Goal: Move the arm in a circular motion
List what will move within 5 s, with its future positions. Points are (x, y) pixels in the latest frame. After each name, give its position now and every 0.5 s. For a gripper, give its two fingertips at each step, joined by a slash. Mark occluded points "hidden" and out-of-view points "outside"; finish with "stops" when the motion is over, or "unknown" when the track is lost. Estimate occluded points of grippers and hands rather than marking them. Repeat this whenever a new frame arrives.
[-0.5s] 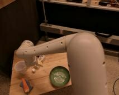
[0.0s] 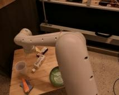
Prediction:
robot's right gripper: (38, 55)/(25, 60) (47, 48)/(34, 51) (59, 49)/(46, 50) (71, 55)/(58, 53) (77, 67)/(63, 64) (69, 73)/(54, 71) (52, 74)/(37, 76) (42, 70)/(27, 74) (47, 61)/(33, 63) (62, 53)/(48, 52) (77, 53)/(63, 50)

